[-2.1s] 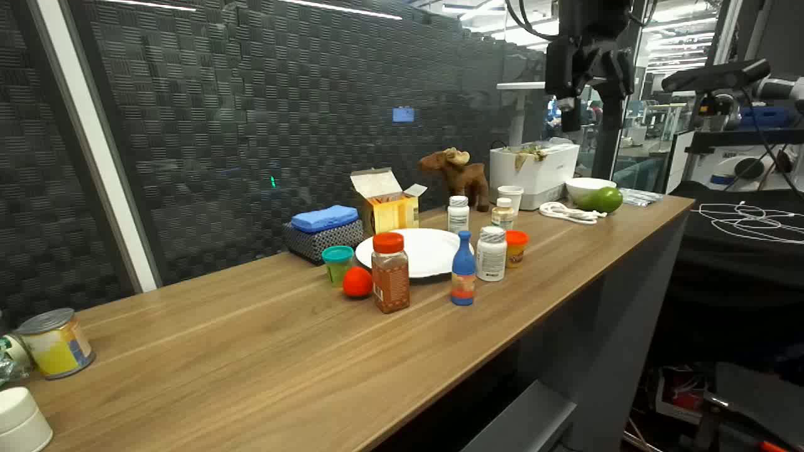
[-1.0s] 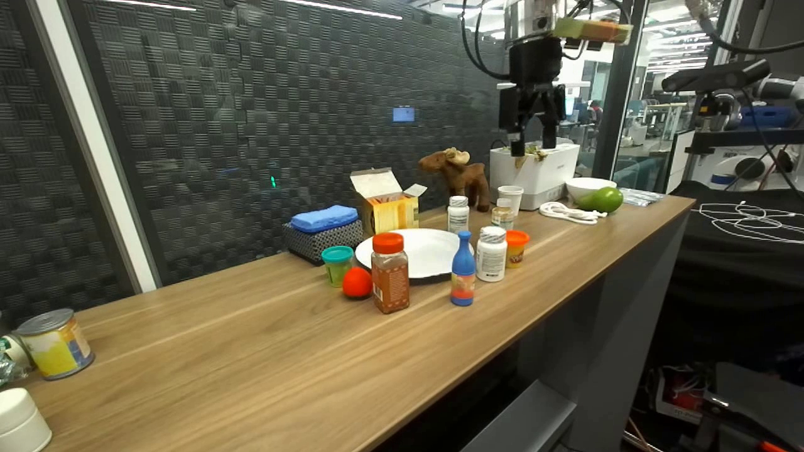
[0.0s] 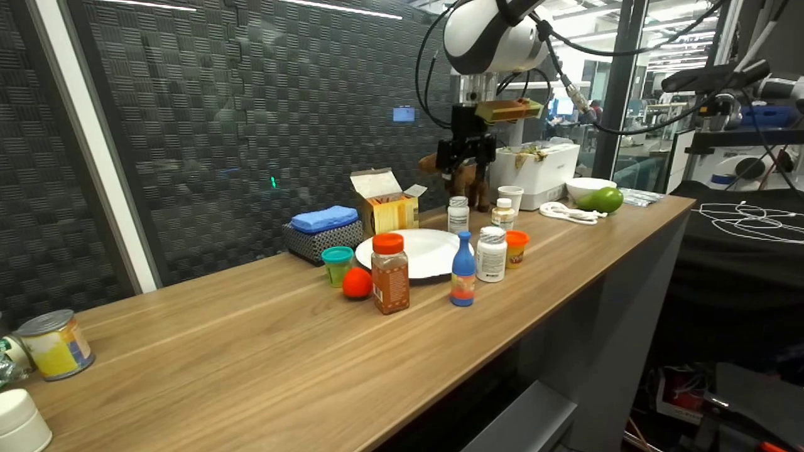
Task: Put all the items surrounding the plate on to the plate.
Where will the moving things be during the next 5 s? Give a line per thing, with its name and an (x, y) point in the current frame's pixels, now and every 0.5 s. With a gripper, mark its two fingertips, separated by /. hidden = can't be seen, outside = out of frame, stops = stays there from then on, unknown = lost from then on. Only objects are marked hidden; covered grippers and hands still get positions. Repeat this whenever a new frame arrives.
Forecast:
small white pill bottle: (459, 215) (459, 215) (458, 215) (458, 213) (456, 200) (428, 199) (410, 211) (404, 218) (399, 225) stops
gripper: (479, 183)/(451, 191) (472, 189)/(444, 194) (476, 199)/(448, 205) (468, 207)/(453, 211) (468, 189)/(455, 193) (435, 178)/(422, 182) (418, 211)/(404, 216) (409, 215)/(396, 221) (409, 215)/(394, 222) (427, 191)/(400, 201) (485, 152)/(454, 159)

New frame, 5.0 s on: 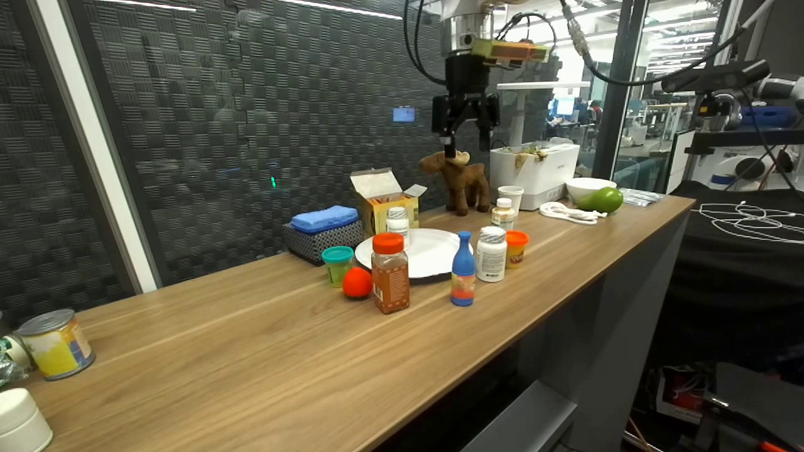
green-labelled vitamin bottle: (503, 220) (503, 220) (503, 220) (503, 220) (502, 218) (492, 207) (456, 190) (436, 215) (426, 227) stops
gripper: (485, 152)/(454, 159) (516, 170)/(484, 177) (523, 186)/(491, 194) (523, 200)/(491, 207) (515, 211)/(498, 215) (507, 197)/(492, 201) (469, 174)/(453, 178) (446, 202)/(431, 206) (436, 215)/(421, 219) (432, 214)/(417, 218) (439, 199)/(413, 207)

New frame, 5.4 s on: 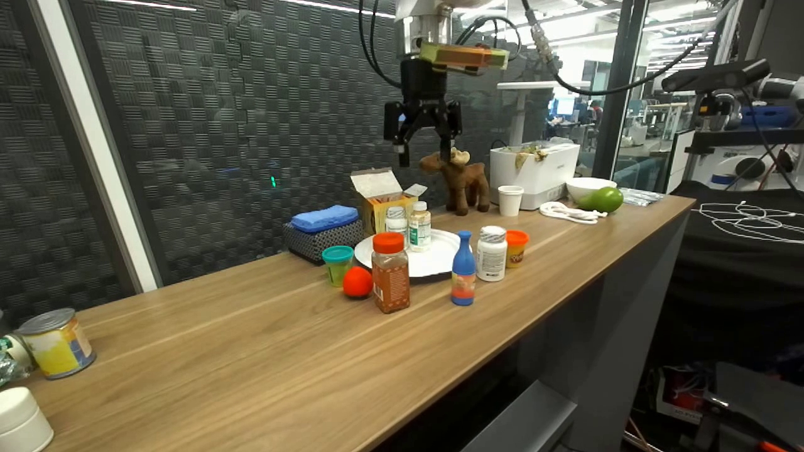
wide white pill bottle: (491, 254) (491, 254) (491, 254) (491, 254) (491, 254) (491, 254) (491, 254) (491, 254) (495, 244) (473, 214) (450, 209)
gripper: (445, 163)/(408, 169) (456, 158)/(417, 165) (459, 164)/(419, 174) (477, 189)/(433, 200) (505, 193)/(455, 202) (518, 222)/(468, 223) (521, 229)/(472, 228) (512, 236)/(471, 237) (508, 231)/(485, 234) (486, 200)/(463, 205) (462, 192)/(440, 195)

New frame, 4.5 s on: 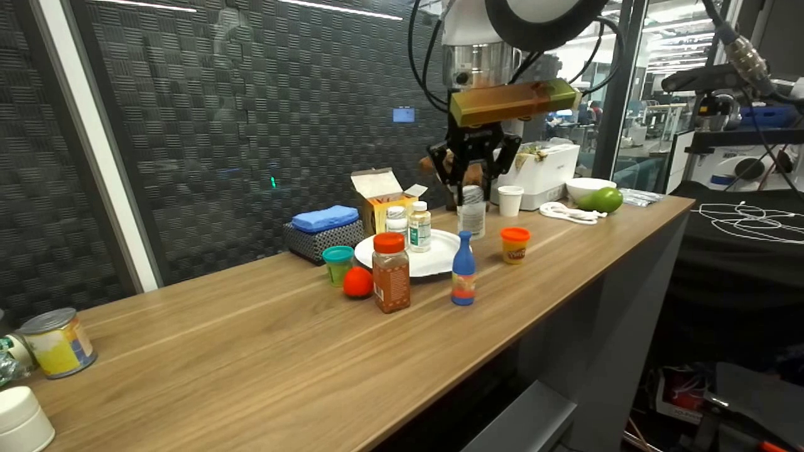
wide white pill bottle: (471, 212) (449, 209) (438, 217) (440, 226) (443, 234) stops
gripper: (484, 198)/(460, 203) (461, 194)/(439, 197) (448, 207)/(427, 210) (451, 213)/(430, 215) (454, 222)/(433, 225) (462, 208)/(423, 215) (488, 180)/(444, 187) (527, 200)/(483, 207) (540, 212)/(497, 217) (537, 229)/(495, 233) (533, 242)/(502, 246)

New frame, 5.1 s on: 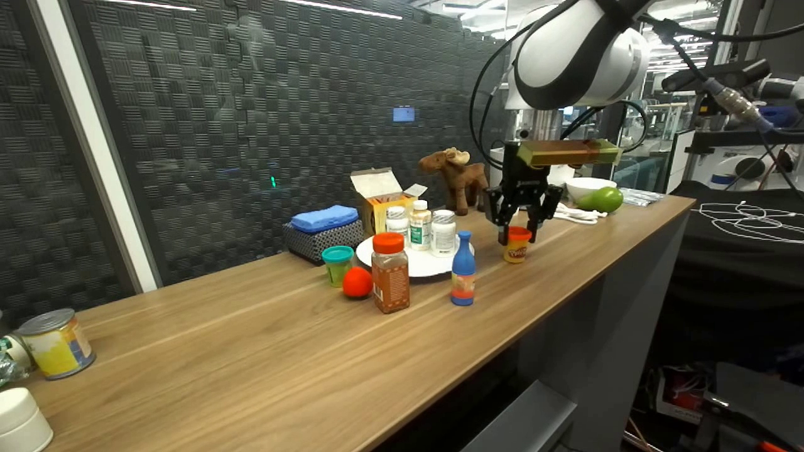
orange-lidded Play-Doh tub: (516, 245) (509, 206) (460, 190) (410, 179) (399, 202) (388, 225) (389, 235) (389, 243) stops
gripper: (529, 242)/(504, 245) (521, 209)/(497, 212) (482, 156)/(457, 159) (422, 179)/(394, 181) (395, 205)/(368, 206) (402, 224)/(376, 224) (402, 232)/(376, 233) (403, 242)/(377, 244) (407, 239)/(366, 243) (393, 218)/(345, 221) (384, 221)/(329, 230)

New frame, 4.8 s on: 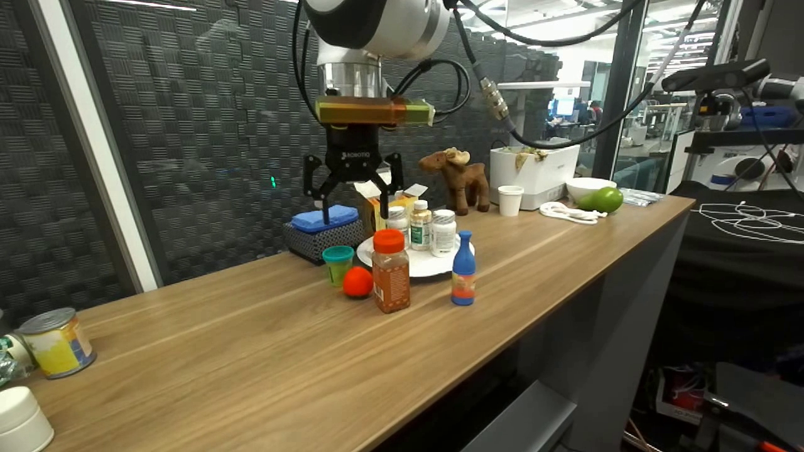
gripper: (383, 218)/(330, 224) (395, 219)/(340, 233) (444, 199)/(388, 211) (405, 225)/(345, 235) (409, 224)/(350, 234) (415, 226)/(358, 236) (412, 228)/(375, 235) (403, 230)/(373, 235) (414, 229)/(357, 240) (418, 240)/(361, 255) (404, 249)/(372, 256)

